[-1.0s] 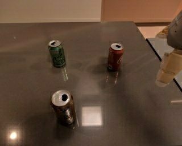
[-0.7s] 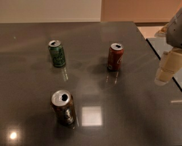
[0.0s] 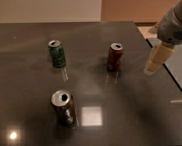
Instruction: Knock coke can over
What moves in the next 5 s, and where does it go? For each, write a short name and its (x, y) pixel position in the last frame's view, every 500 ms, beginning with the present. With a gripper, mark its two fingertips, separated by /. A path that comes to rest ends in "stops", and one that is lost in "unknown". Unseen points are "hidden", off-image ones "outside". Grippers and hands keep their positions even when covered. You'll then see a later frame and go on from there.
red coke can: (115, 57) (115, 57) (115, 57) (115, 57) (115, 57) (115, 57) (115, 57) (117, 54) (121, 52) (125, 57) (130, 61)
robot gripper: (148, 72)/(150, 31) (139, 68)/(144, 31) (129, 64)/(136, 33) (121, 64)/(128, 35) (116, 65)/(123, 37) (115, 61)/(120, 41) (113, 57)/(117, 45) (116, 55)/(119, 42) (119, 53)/(121, 40) (124, 57)/(123, 44) (128, 62)/(125, 48)

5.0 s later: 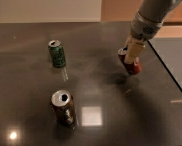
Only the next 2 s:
red coke can: (130, 61) (130, 67) (128, 69) (125, 69) (122, 68)
robot gripper: (128, 62)/(125, 48) (128, 69)/(124, 55) (126, 71)/(122, 57) (122, 71)/(118, 57) (119, 72)/(115, 57)

